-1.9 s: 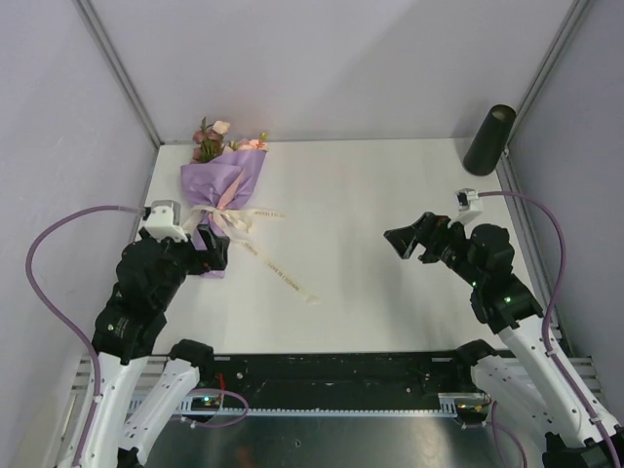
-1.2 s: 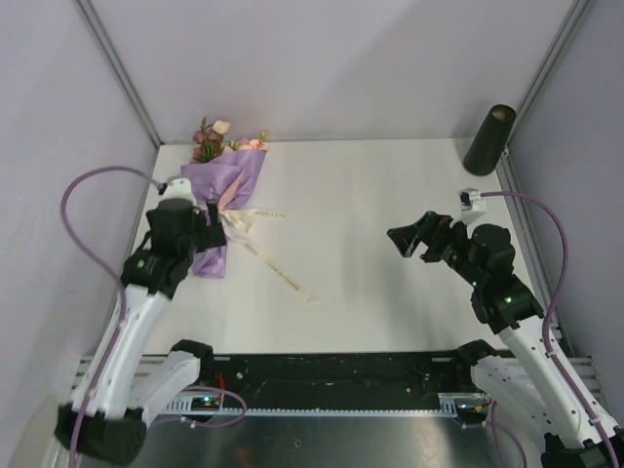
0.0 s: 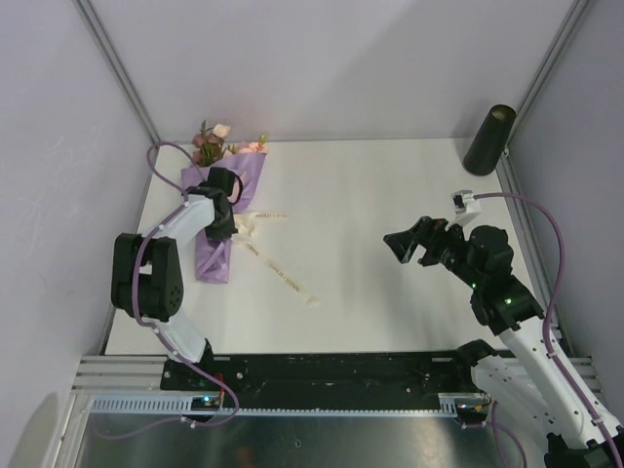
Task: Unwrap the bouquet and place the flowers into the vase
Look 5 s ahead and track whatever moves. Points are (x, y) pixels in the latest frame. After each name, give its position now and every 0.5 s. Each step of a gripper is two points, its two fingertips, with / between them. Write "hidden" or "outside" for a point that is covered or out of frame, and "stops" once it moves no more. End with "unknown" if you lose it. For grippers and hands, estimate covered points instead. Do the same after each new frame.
bouquet in purple wrapping paper: (220, 196) (240, 222) (248, 237) (253, 247) (256, 248) stops
cream printed ribbon: (248, 237) (283, 260) (291, 274) (295, 281) (295, 282) (295, 283) (294, 283) (293, 283) (293, 283) (294, 282) (296, 278)
robot's left gripper: (223, 241)/(223, 241) (262, 265)/(262, 265) (269, 282)/(269, 282) (272, 289)/(272, 289) (276, 290)/(276, 290) stops
robot's right gripper: (385, 237)/(411, 234) (369, 249)/(393, 247) (331, 276)/(349, 269) (308, 276)/(318, 269) (297, 276)/(303, 269) (287, 280)/(291, 270) (284, 280)/(286, 270) (278, 269)/(284, 256) (276, 271)/(285, 258) (279, 268)/(293, 254) (289, 257)/(289, 257)

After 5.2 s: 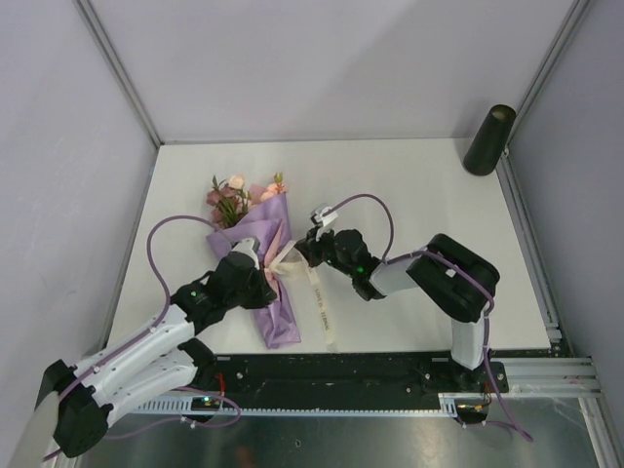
bouquet in purple wrapping paper: (257, 251) (269, 249) (279, 246) (287, 244) stops
cream printed ribbon: (297, 276) (310, 262) (327, 246) (335, 249) (327, 260) (321, 264) (323, 263) (327, 262) (327, 262) (325, 260) (322, 258)
robot's left gripper: (275, 295)/(275, 295) (274, 297)/(274, 297) (274, 297)/(274, 297) (274, 296)/(274, 296) (263, 265)/(288, 265) (236, 258)/(260, 253) (241, 295)/(261, 286) (244, 304)/(263, 293) stops
robot's right gripper: (295, 243)/(295, 243) (348, 210)/(348, 210) (397, 190)/(397, 190) (391, 205)/(394, 206) (356, 228)/(369, 229) (305, 254)/(316, 241) (274, 263)/(280, 246) (266, 274)/(270, 256) (264, 268)/(267, 253) (267, 260)/(268, 254) (271, 239)/(271, 239)

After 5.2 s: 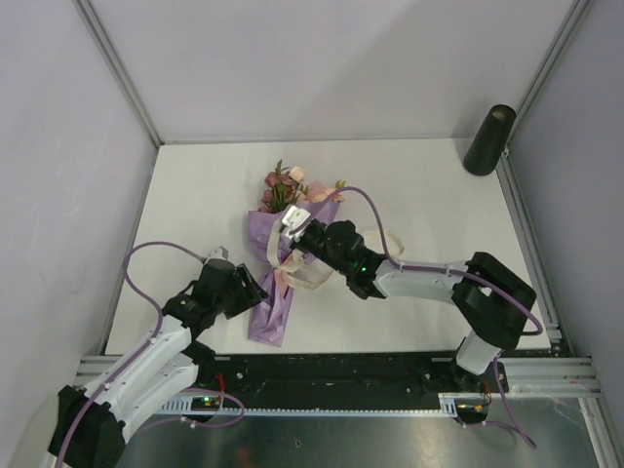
cream printed ribbon: (321, 257) (326, 256) (339, 248) (344, 250) (332, 257) (342, 256) (348, 255) stops
robot's left gripper: (248, 304)/(266, 294) (252, 303)/(269, 294) (259, 303)/(276, 295) (265, 301)/(281, 294) (271, 299)/(285, 294) (267, 300)/(286, 293) (262, 293)/(282, 285) (260, 296)/(281, 288) (263, 297)/(283, 289) (270, 296)/(285, 289) (269, 296)/(286, 289)
robot's right gripper: (284, 219)/(284, 219) (346, 197)/(346, 197) (385, 201)/(385, 201) (401, 205)/(402, 205) (349, 223)/(361, 221) (286, 262)/(290, 260) (289, 296)/(291, 295) (294, 281)/(298, 279) (298, 261)/(304, 256) (291, 271)/(298, 264) (296, 273)/(302, 266)

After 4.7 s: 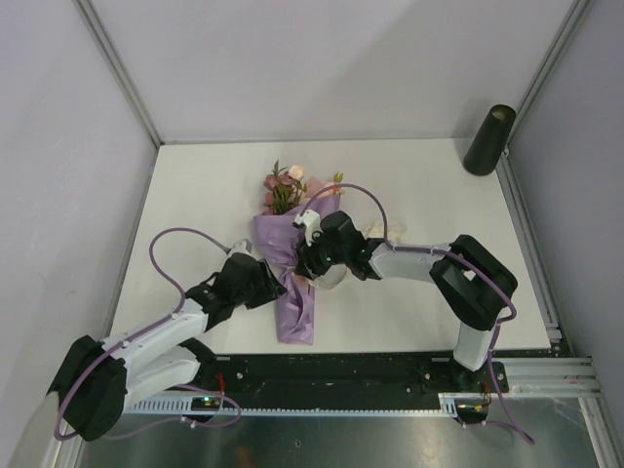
bouquet in purple wrapping paper: (294, 243) (294, 242) (295, 241) (299, 241) (303, 240) (303, 240) (304, 239) (305, 236) stops
robot's left gripper: (269, 295)/(285, 289) (266, 297)/(287, 288) (268, 296)/(287, 289) (272, 296)/(288, 291) (276, 294)/(291, 289) (276, 296)/(291, 290) (276, 295)/(291, 290) (276, 295)/(291, 290) (274, 297)/(291, 291) (276, 294)/(295, 287) (282, 294)/(300, 287)
robot's right gripper: (295, 272)/(302, 265) (299, 271)/(299, 270) (299, 264)/(299, 264) (294, 261)/(297, 260) (296, 264)/(299, 262) (305, 267)/(309, 263) (303, 264)/(304, 262) (308, 254)/(308, 254) (308, 239)/(308, 239) (303, 244)/(306, 242) (300, 256)/(303, 254)

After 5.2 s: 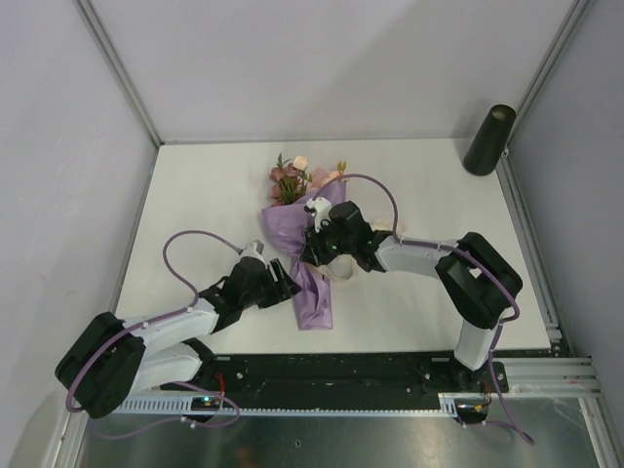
bouquet in purple wrapping paper: (306, 233) (306, 233) (306, 233) (308, 232) (309, 231) (314, 229) (324, 225) (333, 221) (326, 229) stops
cream printed ribbon: (351, 253) (350, 253) (348, 252) (345, 252) (342, 251) (343, 247) (348, 239) (353, 232) (350, 245) (349, 252) (344, 247)
robot's left gripper: (283, 294)/(300, 287) (284, 294)/(300, 288) (284, 294)/(300, 288) (285, 294)/(300, 288) (283, 294)/(302, 287) (283, 295)/(302, 287) (276, 292)/(298, 285) (272, 264)/(297, 259) (287, 224)/(312, 236) (313, 215)/(336, 231) (324, 209)/(324, 209)
robot's right gripper: (301, 258)/(305, 255) (300, 254)/(304, 250) (301, 252)/(306, 248) (306, 253)/(306, 253) (299, 240)/(299, 240) (306, 218)/(306, 218) (317, 195)/(317, 195) (326, 177)/(326, 177) (314, 202)/(314, 202) (310, 203)/(310, 203) (317, 208)/(321, 206)

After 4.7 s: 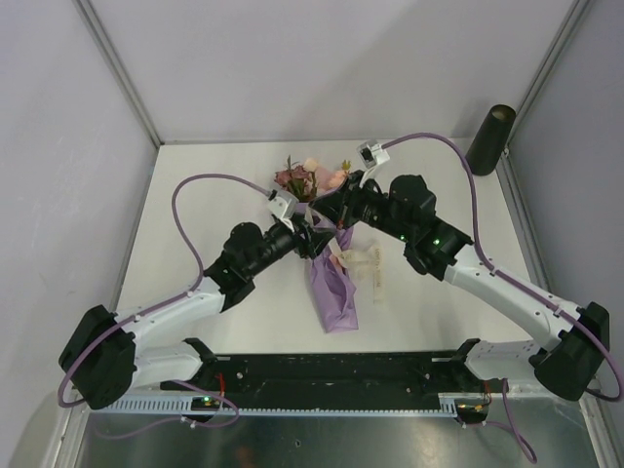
bouquet in purple wrapping paper: (322, 232) (327, 230) (311, 226) (299, 226) stops
cream printed ribbon: (349, 252) (340, 243) (308, 235) (251, 208) (202, 198) (166, 193) (161, 209) (170, 209) stops
robot's left gripper: (322, 218)/(336, 229) (310, 189)/(310, 189) (271, 154)/(271, 154) (193, 118)/(193, 118) (117, 67)/(117, 67) (43, 14)/(43, 14) (116, 72)/(134, 68) (166, 151)/(193, 142) (222, 183)/(253, 179) (287, 225)/(314, 234) (298, 245)/(318, 254)
robot's right gripper: (310, 202)/(310, 202) (333, 214)/(345, 209) (344, 243)/(358, 240) (341, 242)/(353, 239) (340, 243)/(353, 239) (343, 239)/(356, 236) (343, 238)/(354, 236) (342, 240)/(353, 237) (340, 243)/(351, 242) (349, 254)/(359, 253) (352, 253)/(362, 253)

